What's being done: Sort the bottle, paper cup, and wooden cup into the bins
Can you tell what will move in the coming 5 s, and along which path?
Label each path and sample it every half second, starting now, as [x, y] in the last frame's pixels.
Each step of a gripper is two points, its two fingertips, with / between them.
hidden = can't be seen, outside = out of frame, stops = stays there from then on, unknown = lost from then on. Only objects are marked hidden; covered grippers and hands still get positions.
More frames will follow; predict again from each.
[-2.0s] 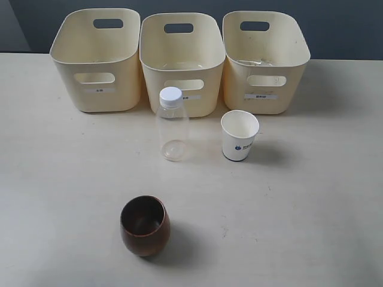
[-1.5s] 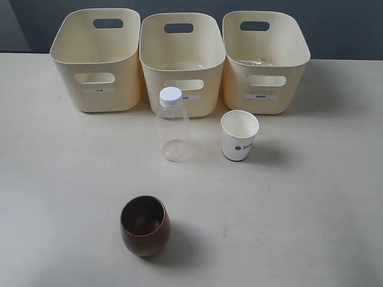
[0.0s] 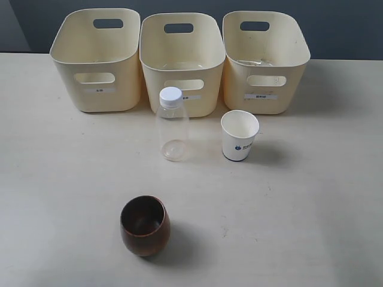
robot's right gripper: outside outside outside outside outside outside outside outside outside [376, 62]/[376, 62] [258, 83]/[258, 83]

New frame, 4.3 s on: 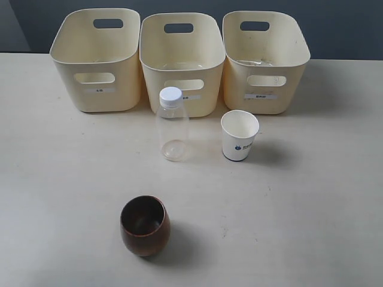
robot's right gripper: outside [290, 73]/[290, 73] [235, 83]/[263, 82] [231, 99]/[260, 99] [169, 88]/[199, 78] [163, 91]/[192, 82] [149, 93]/[179, 83] [149, 94]/[179, 83] [148, 94]/[177, 84] [147, 90]/[176, 79] [154, 88]/[183, 76]

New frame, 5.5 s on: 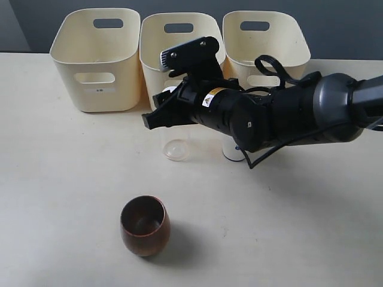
clear plastic bottle with white cap: [174, 124] [173, 120] [172, 115] [224, 34] [277, 17] [278, 32] [266, 53] hidden [264, 69] stops
robot's right gripper: [156, 101]/[184, 89] [156, 101]/[184, 90] [159, 89]/[183, 82] outside outside outside [270, 5]/[301, 4] [256, 26]/[281, 25] [237, 98]/[259, 97] [234, 117]/[256, 116] [246, 129]/[268, 128]

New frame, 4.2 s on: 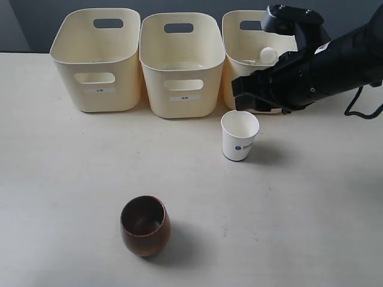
white paper cup: [239, 135] [239, 135] [239, 135] [239, 135] [239, 135] [239, 135] [226, 111] [205, 70] [185, 29] [174, 31] [177, 59]
robot's right gripper: [236, 103]/[258, 102] [238, 126]/[259, 125] [246, 121]/[269, 122] [244, 120]/[266, 121] [242, 123]/[263, 124] [241, 130]/[262, 132] [251, 131]/[252, 131] [245, 87]/[246, 88] [205, 25]/[206, 25] [190, 19]/[191, 19] [173, 31]/[200, 34]

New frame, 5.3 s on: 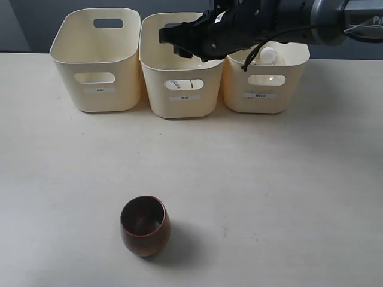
robot's right gripper: [175, 48]/[197, 49] [187, 86]/[209, 85] [157, 158]/[181, 150] [147, 169]/[171, 160] [151, 190]/[175, 181] [142, 203]/[167, 192] [138, 210]/[162, 197] [138, 210]/[162, 197] [137, 209]/[162, 196] [138, 208]/[162, 195] [142, 214]/[165, 202]

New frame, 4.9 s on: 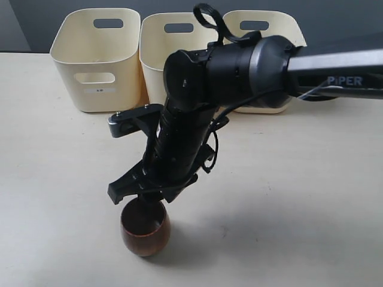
brown wooden cup: [145, 226] [131, 206] [109, 166] [63, 36] [82, 24] [97, 46] [111, 49] [121, 52] stops
robot's right gripper: [140, 209]/[164, 197] [153, 212]/[157, 210] [127, 161]/[130, 160] [89, 34]/[94, 34] [103, 23]/[106, 23] [99, 26]/[116, 26] [93, 46]/[121, 47] [92, 33]/[123, 30] [116, 17]/[151, 9] outside outside

